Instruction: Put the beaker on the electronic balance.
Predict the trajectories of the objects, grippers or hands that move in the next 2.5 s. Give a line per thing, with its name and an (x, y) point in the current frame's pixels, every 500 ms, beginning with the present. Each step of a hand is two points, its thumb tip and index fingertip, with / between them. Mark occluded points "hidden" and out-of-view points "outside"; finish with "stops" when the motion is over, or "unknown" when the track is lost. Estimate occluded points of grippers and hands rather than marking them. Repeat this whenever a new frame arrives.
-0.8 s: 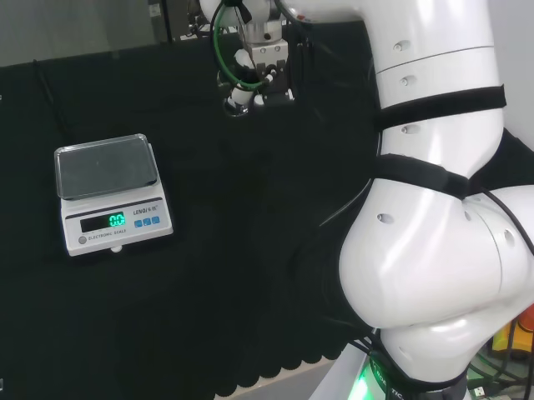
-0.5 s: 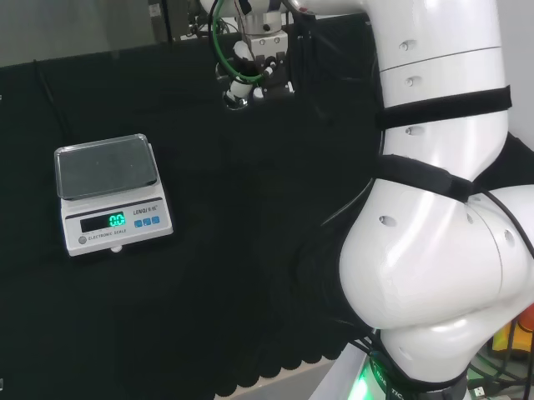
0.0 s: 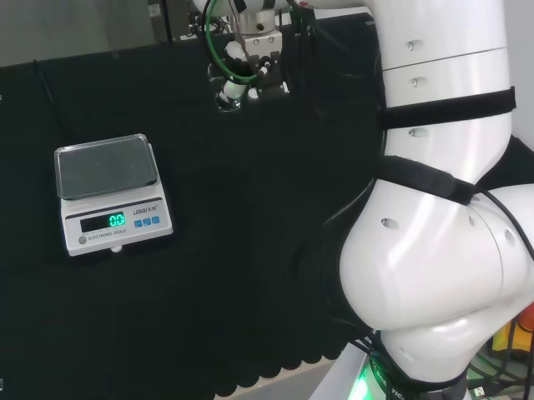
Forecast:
clear glass beaker: (226, 86) (200, 91) (157, 108) (114, 126) (112, 141) (113, 146)
five-fingered robot hand: (223, 101)/(218, 71) (198, 109)/(192, 78) (157, 127)/(150, 93) (116, 145)/(108, 109) (113, 159)/(104, 123) (115, 162)/(106, 127)

